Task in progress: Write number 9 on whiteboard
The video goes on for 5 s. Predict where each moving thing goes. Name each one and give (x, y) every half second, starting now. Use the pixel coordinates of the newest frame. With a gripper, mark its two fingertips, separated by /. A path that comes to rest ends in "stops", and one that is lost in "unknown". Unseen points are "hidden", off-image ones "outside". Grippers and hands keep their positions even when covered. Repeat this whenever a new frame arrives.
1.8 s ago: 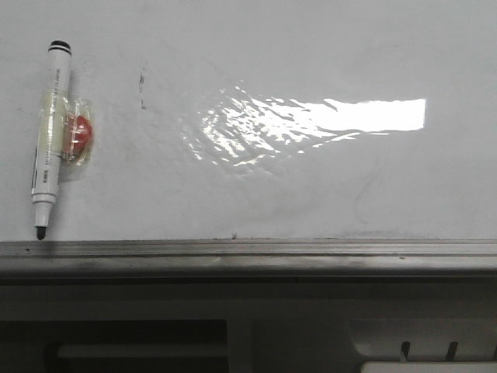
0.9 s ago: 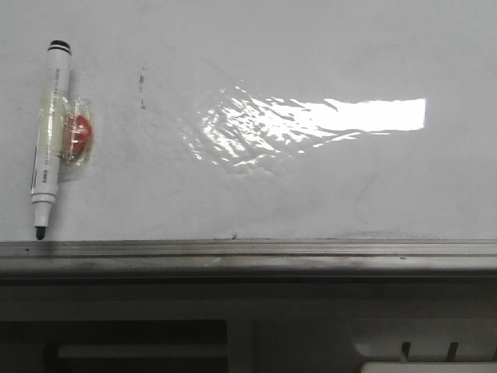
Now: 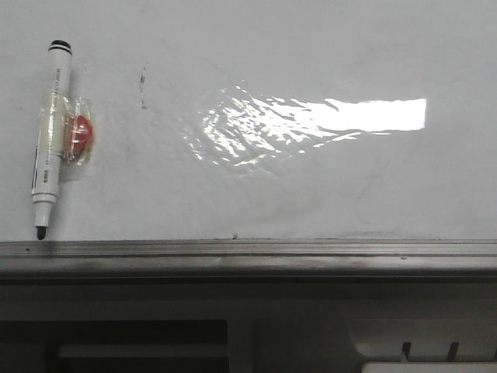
white marker with red magnet: (56, 137) (56, 137) (56, 137) (56, 137) (56, 137) (59, 136) (71, 130) (88, 122) (104, 114) (142, 87) (194, 48)
left gripper: outside outside outside outside (34, 149)/(11, 148) (68, 183)/(32, 173) (66, 187)/(43, 172) (73, 187)/(52, 164) (81, 187)/(61, 155) outside outside

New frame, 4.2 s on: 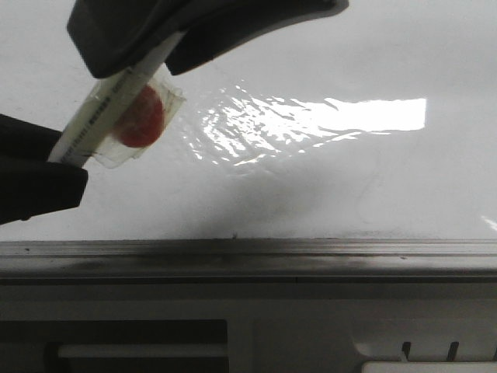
white marker with red magnet: (111, 111) (163, 71) (215, 32) (253, 2) (239, 12) (248, 75) (198, 73) (115, 44) (84, 37) (74, 32) (63, 82)
left gripper: (84, 187)/(65, 152) outside outside outside outside outside outside (82, 118)/(61, 89) (83, 108)/(61, 85) (79, 94)/(56, 80) (73, 122)/(42, 112)
right gripper: (87, 56)/(169, 65) outside outside outside outside (251, 68)/(283, 80) outside outside outside outside (87, 0)/(161, 4)

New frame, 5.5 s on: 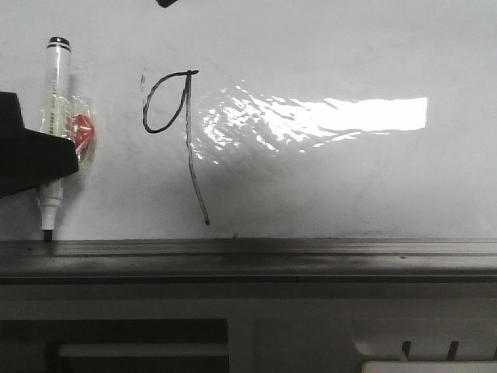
left gripper: (76, 156)/(35, 148) (80, 130)/(37, 134) (64, 91)/(31, 120) outside outside outside outside outside outside outside outside

